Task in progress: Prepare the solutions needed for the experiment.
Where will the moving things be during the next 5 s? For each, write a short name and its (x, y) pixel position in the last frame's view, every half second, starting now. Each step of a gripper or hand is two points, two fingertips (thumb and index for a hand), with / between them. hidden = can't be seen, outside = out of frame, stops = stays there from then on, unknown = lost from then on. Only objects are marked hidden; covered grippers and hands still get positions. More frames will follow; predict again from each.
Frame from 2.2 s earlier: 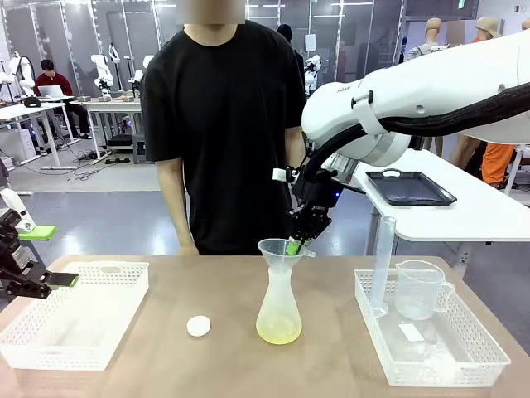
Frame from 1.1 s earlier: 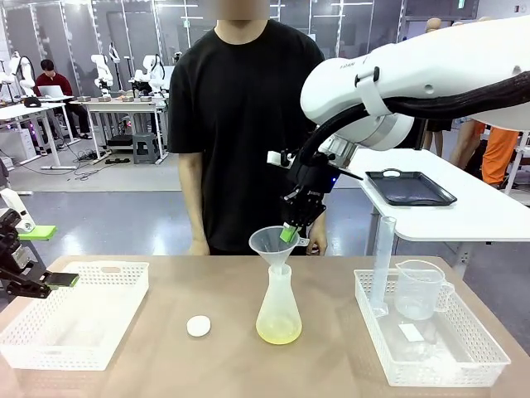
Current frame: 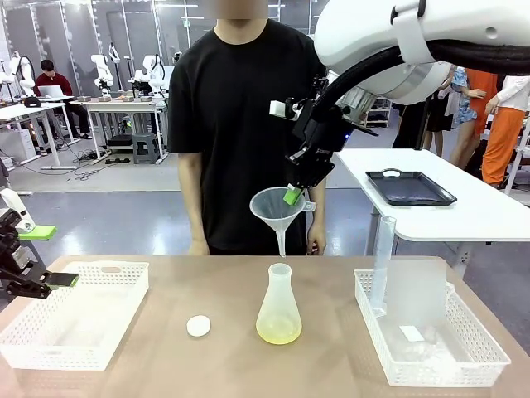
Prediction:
clear plastic funnel: (279, 211) (330, 209) (392, 207) (420, 212) (427, 214) (419, 241) (414, 278) (413, 304) (414, 325) stops
conical flask with yellow liquid: (279, 309) (279, 309) (279, 309) (279, 309) (279, 309) (281, 294) (279, 273) (280, 246) (279, 226) (268, 240) (255, 249)
white screw cap: (199, 326) (199, 326) (199, 326) (199, 326) (199, 326) (199, 326) (199, 326) (199, 326) (200, 325) (265, 201) (250, 211)
hand on the left: (209, 259)/(201, 268) (210, 257)/(203, 265) (212, 255)/(204, 262) (243, 247)/(232, 262) (269, 255)/(267, 280) (276, 250)/(284, 276) (274, 232)/(285, 252) (262, 233)/(269, 245) (212, 319)/(204, 332) (263, 196)/(265, 204) (246, 207)/(255, 205)
hand on the right: (309, 252)/(318, 257) (312, 252)/(321, 257) (316, 253)/(324, 258) (327, 252)/(333, 257) (327, 248)/(331, 255) (327, 241)/(331, 249) (306, 231)/(321, 248) (277, 215)/(288, 232) (268, 204)/(282, 213) (268, 207)/(270, 226) (253, 215)/(251, 231)
robot's right gripper: (290, 203)/(289, 203) (336, 194)/(335, 194) (410, 199)/(408, 198) (446, 211)/(444, 211) (444, 211)/(443, 211) (435, 239)/(434, 238) (429, 279)/(427, 279) (429, 302)/(427, 301) (437, 307)/(422, 299) stops

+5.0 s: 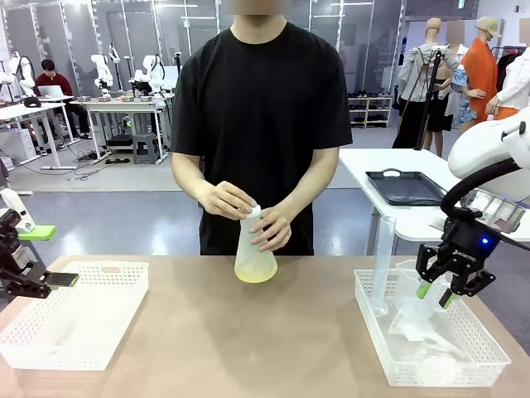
conical flask with yellow liquid: (255, 249) (254, 263) (255, 265) (252, 279) (249, 293) (246, 308) (247, 319) stops
white screw cap: (250, 211) (251, 226) (251, 227) (249, 240) (246, 253) (244, 266) (246, 279) stops
hand on the left: (246, 207)/(255, 205) (259, 220)/(248, 226) (263, 221)/(246, 228) (261, 234)/(243, 244) (259, 247)/(241, 260) (257, 260)/(238, 275) (259, 269)/(237, 288) (241, 256)/(234, 264) (259, 244)/(258, 250) (286, 245)/(285, 252) (339, 267)/(342, 279)
hand on the right: (253, 215)/(251, 231) (253, 226)/(252, 246) (253, 226)/(252, 246) (267, 230)/(266, 245) (280, 234)/(280, 244) (294, 237)/(295, 243) (302, 243)/(304, 249) (300, 240)/(303, 246) (300, 234)/(303, 242) (314, 229)/(315, 235) (335, 225)/(340, 231)
robot's left gripper: (54, 237)/(76, 278) (54, 237)/(76, 278) (54, 237)/(76, 278) (54, 237)/(76, 278) (54, 237)/(76, 278) (54, 237)/(76, 278) (54, 237)/(76, 278) (54, 237)/(76, 278) (54, 237)/(76, 278) (54, 237)/(76, 278) (80, 224)/(97, 256)
robot's right gripper: (440, 307)/(419, 297) (440, 307)/(419, 297) (404, 267)/(385, 260) (373, 238)/(355, 222) (390, 229)/(384, 187) (401, 229)/(401, 180) stops

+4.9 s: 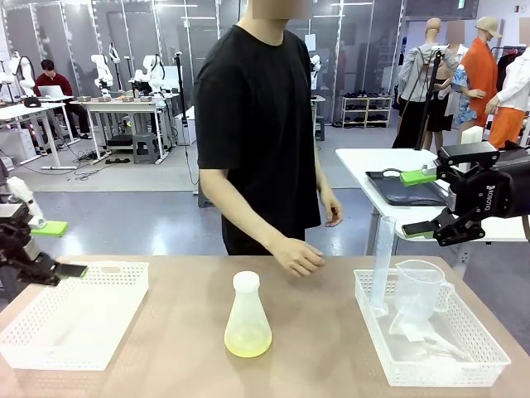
clear plastic funnel: (417, 325) (417, 325) (414, 311) (400, 243) (392, 193) (404, 178) (408, 179) (408, 183) stops
white perforated basket: (427, 330) (427, 330) (424, 316) (405, 245) (394, 192) (406, 178) (410, 179) (410, 183) stops
clear graduated cylinder: (382, 267) (382, 267) (380, 256) (371, 204) (368, 163) (381, 153) (386, 155) (388, 159) stops
clear measuring jug: (419, 289) (419, 289) (416, 278) (401, 221) (391, 176) (400, 164) (404, 166) (405, 170) stops
hand on the left: (322, 254)/(323, 264) (408, 319)/(418, 341) (434, 331)/(446, 356) (406, 244)/(412, 260) (401, 191)/(404, 201) (407, 174)/(410, 183) (412, 185)/(417, 195) (416, 200)/(424, 211) (417, 207)/(426, 218) (417, 208)/(426, 218) (418, 192)/(421, 201)
hand on the right: (329, 220)/(330, 225) (361, 247)/(377, 255) (374, 250)/(393, 260) (370, 204)/(380, 215) (363, 164)/(373, 172) (378, 153)/(386, 160) (379, 158)/(385, 164) (375, 165)/(380, 171) stops
robot's left gripper: (69, 231)/(88, 267) (115, 211)/(134, 225) (135, 209)/(149, 209) (135, 211)/(149, 210) (164, 226)/(182, 207) (170, 239)/(191, 215) (176, 246)/(196, 222) (202, 270)/(221, 250) (215, 276)/(234, 257) (217, 287)/(237, 268) (216, 288)/(237, 270)

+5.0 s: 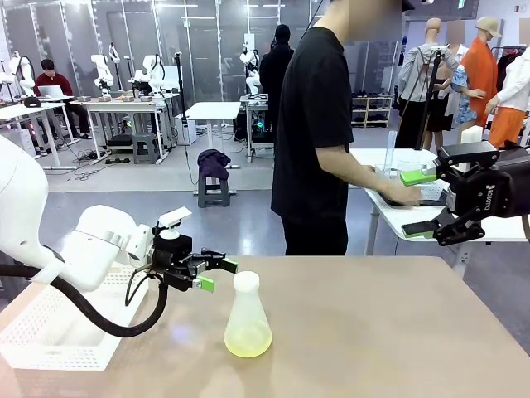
conical flask with yellow liquid: (248, 321) (248, 321) (248, 321) (248, 322) (251, 323) (248, 322) (247, 320) (247, 316) (244, 295) (192, 263) (109, 239)
white screw cap: (246, 281) (246, 281) (247, 281) (248, 282) (254, 284) (248, 283) (246, 280) (245, 275) (245, 252) (187, 219) (94, 195)
hand on the left: (418, 192)/(421, 201) (400, 88)/(402, 85) (390, 48)/(393, 40) (387, 51)/(390, 41) (408, 103)/(417, 111) (407, 203)/(422, 212) stops
robot's left gripper: (216, 288)/(237, 270) (219, 291)/(240, 272) (243, 301)/(261, 280) (246, 308)/(267, 287) (253, 319)/(277, 299) (259, 313)/(272, 303) (266, 304)/(267, 304) (264, 302)/(269, 297) (265, 279)/(272, 274) (228, 222)/(236, 217) (121, 188)/(127, 182)

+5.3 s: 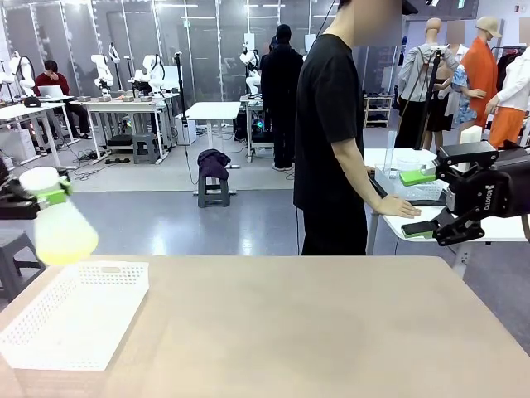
conical flask with yellow liquid: (60, 224) (51, 250) (51, 254) (55, 267) (62, 286) (67, 298) (71, 303) (73, 305) stops
white screw cap: (39, 180) (29, 210) (30, 215) (37, 227) (48, 247) (56, 260) (59, 265) stops
robot's left gripper: (72, 200)/(77, 193) (63, 227)/(68, 220) (63, 229)/(68, 222) (67, 238)/(72, 231) (76, 260)/(80, 254) (81, 276)/(86, 270) (83, 280)/(89, 273) (70, 288)/(90, 270) (61, 286)/(87, 263) stops

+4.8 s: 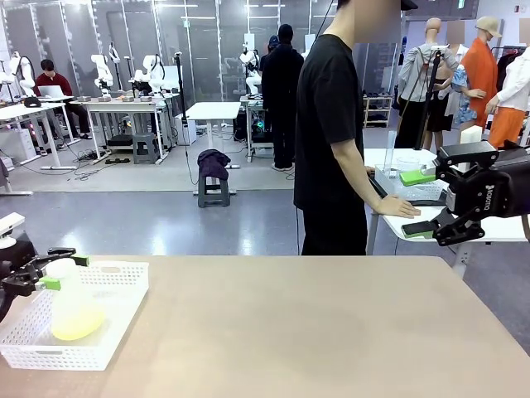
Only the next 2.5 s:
robot's left gripper: (61, 286)/(87, 263) (59, 287)/(85, 264) (37, 286)/(62, 261) outside/(24, 240) outside/(16, 224) (28, 194)/(50, 229)

